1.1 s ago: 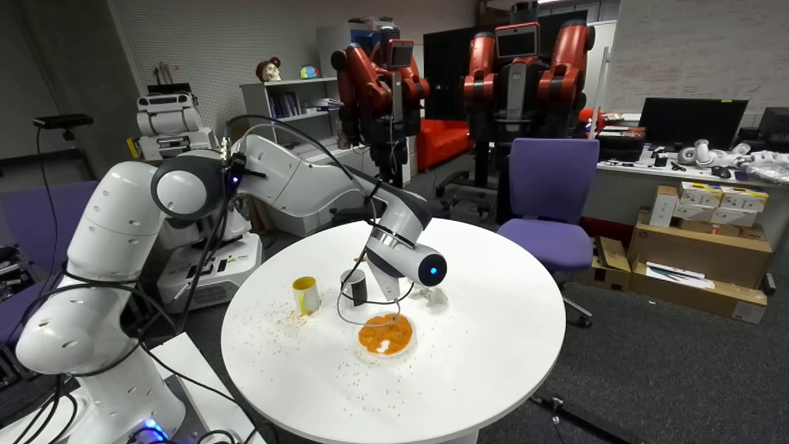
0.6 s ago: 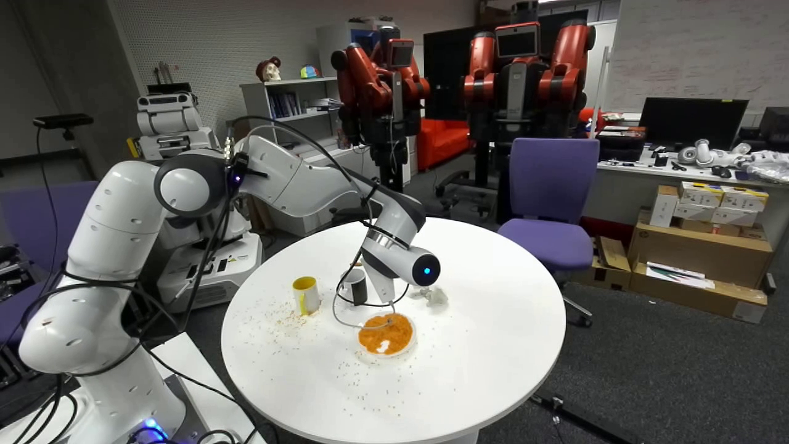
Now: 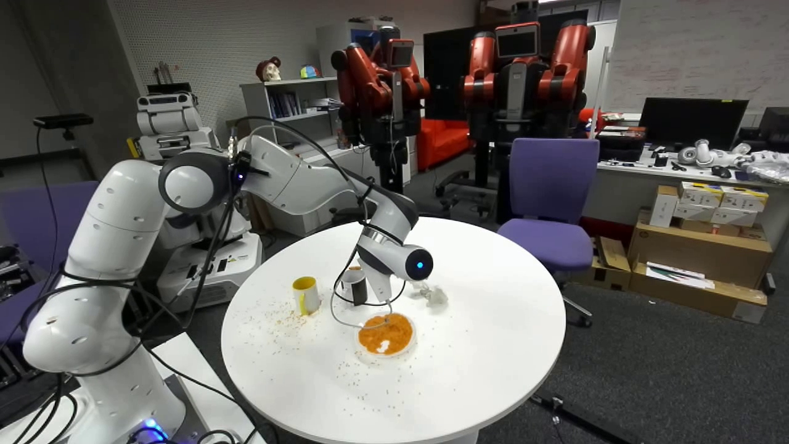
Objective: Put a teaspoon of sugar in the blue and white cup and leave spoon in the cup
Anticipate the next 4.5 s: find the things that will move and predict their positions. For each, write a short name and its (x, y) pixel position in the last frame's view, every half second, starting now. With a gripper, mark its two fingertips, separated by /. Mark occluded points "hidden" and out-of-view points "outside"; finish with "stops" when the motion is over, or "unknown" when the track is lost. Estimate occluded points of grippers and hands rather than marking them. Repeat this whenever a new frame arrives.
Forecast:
gripper: (385, 259)/(384, 259) (383, 260)/(383, 259) (382, 264)/(382, 264) (381, 269)/(380, 268) (379, 268)/(379, 267) (380, 254)/(380, 253) (381, 252)/(381, 252) (378, 253)/(378, 253) (375, 254)/(371, 251) (379, 255)/(365, 242)

